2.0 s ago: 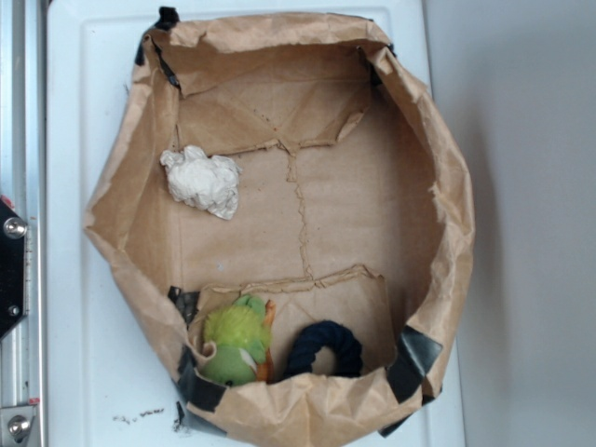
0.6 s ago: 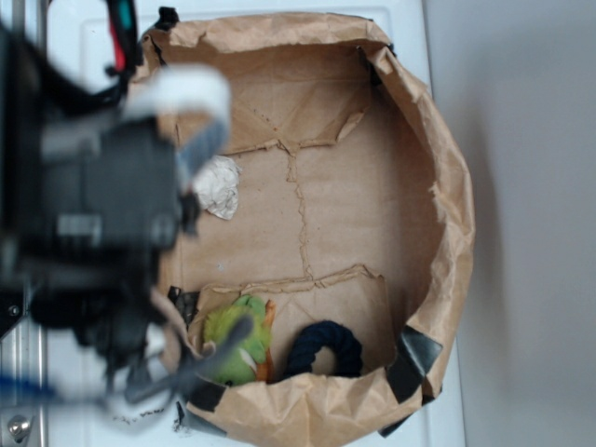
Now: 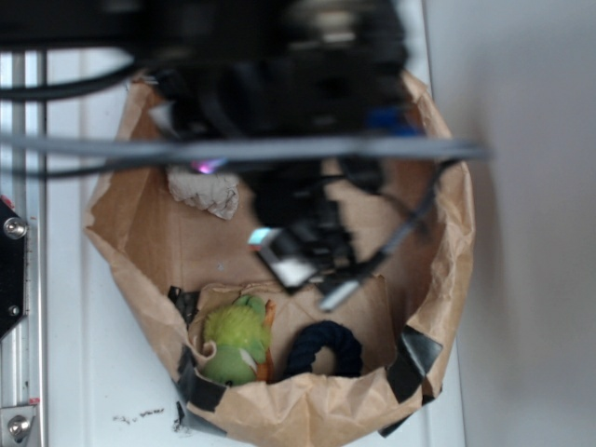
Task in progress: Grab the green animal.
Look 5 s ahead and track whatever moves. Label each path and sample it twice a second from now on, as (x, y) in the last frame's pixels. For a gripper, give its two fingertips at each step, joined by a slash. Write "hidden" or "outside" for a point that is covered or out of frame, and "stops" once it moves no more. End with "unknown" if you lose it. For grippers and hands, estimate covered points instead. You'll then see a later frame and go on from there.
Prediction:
green plush animal: (236, 343) (236, 343) (236, 343) (236, 343) (236, 343) (236, 343) (236, 343) (232, 342) (217, 336) stops
black robot gripper: (209, 168)/(262, 238) (257, 208)/(309, 270) (266, 216)/(319, 277) (209, 232)/(258, 285) (152, 249)/(197, 292) (170, 278)/(216, 321) (190, 311)/(235, 355) (185, 334)/(230, 373) (130, 336)/(199, 353) (112, 338)/(186, 351) (129, 336)/(197, 353)

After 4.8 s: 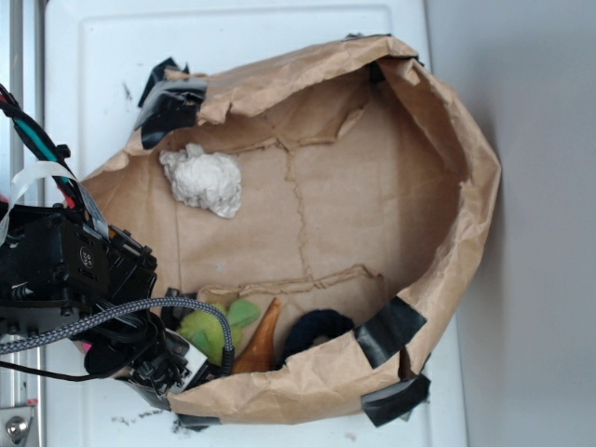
green plush animal: (211, 336) (216, 338) (217, 339) (217, 339) (215, 336) (213, 334) (214, 338) (216, 339) (219, 339) (226, 345) (231, 349)
dark blue rope: (319, 353) (321, 351) (323, 350) (322, 348) (321, 345) (321, 342) (321, 341) (321, 341) (322, 341) (329, 341) (335, 342)
black robot gripper: (107, 339)/(182, 350) (161, 332)/(220, 357) (177, 332)/(230, 358) (172, 332)/(225, 356) (156, 331)/(215, 347) (135, 336)/(193, 338) (117, 345)/(165, 333) (113, 345)/(168, 333) (141, 342)/(208, 337) (181, 341)/(248, 347) (196, 340)/(262, 355)

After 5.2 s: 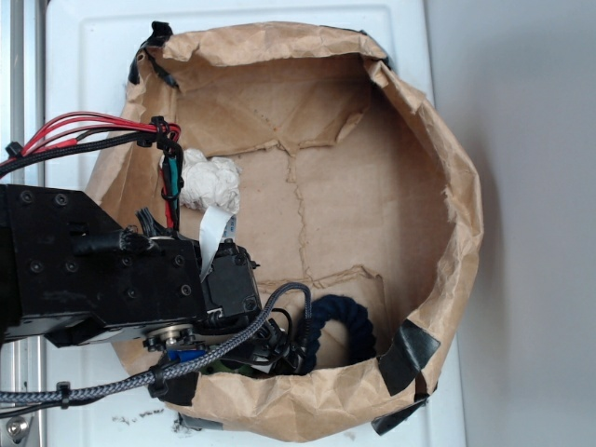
green plush animal: (231, 349) (232, 351) (236, 354) (234, 350) (233, 347) (234, 348) (235, 349) (217, 328) (170, 267) (179, 275) (188, 275)
black robot gripper: (196, 340)/(261, 354) (196, 344)/(268, 357) (189, 356)/(268, 363) (190, 355)/(265, 359) (196, 350)/(263, 356) (203, 357)/(260, 355) (211, 363)/(257, 354) (184, 347)/(231, 336) (138, 277)/(168, 287) (147, 268)/(178, 288) (166, 288)/(229, 322)

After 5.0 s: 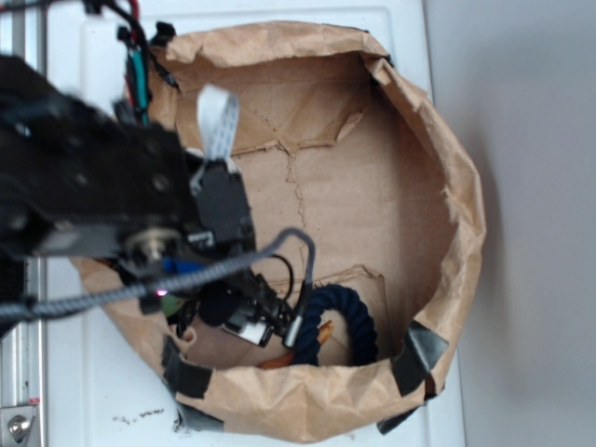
green plush animal: (188, 275) (190, 275) (190, 275) (189, 276) (188, 277) (184, 276) (183, 276) (189, 278) (196, 279) stops
black robot gripper: (166, 288)/(229, 322) (179, 292)/(240, 329) (184, 296)/(248, 332) (174, 289)/(234, 326) (163, 282)/(220, 320) (144, 267)/(191, 305) (154, 271)/(195, 298) (172, 270)/(216, 303) (183, 267)/(229, 303) (185, 267)/(224, 301) (186, 267)/(220, 300)

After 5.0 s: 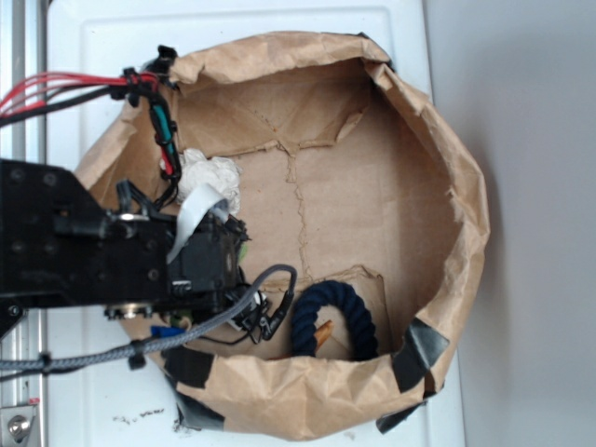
green plush animal: (198, 281) (216, 280) (291, 264) (350, 202) stops
black robot gripper: (186, 267)/(220, 300) (192, 274)/(227, 312) (223, 293)/(264, 337) (224, 293)/(268, 337) (221, 293)/(271, 335) (228, 291)/(280, 335) (248, 293)/(285, 355) (267, 253)/(288, 315) (266, 233)/(281, 303) (268, 224)/(280, 296) (291, 216)/(281, 284)

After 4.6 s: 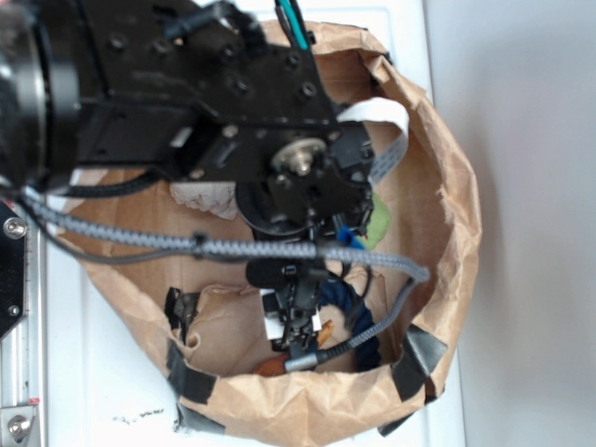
green plush animal: (347, 206) (347, 206) (347, 206) (347, 206) (347, 205) (349, 203) (358, 196) (369, 190) (355, 205) (309, 230) (253, 220)
black robot gripper: (268, 222)/(279, 295) (297, 214)/(281, 281) (317, 208)/(284, 273) (322, 203)/(288, 273) (322, 191)/(283, 259) (320, 176)/(280, 244) (346, 166)/(309, 231) (377, 162)/(346, 216) (363, 180)/(337, 224) (313, 204)/(292, 253) (251, 200)/(242, 253)

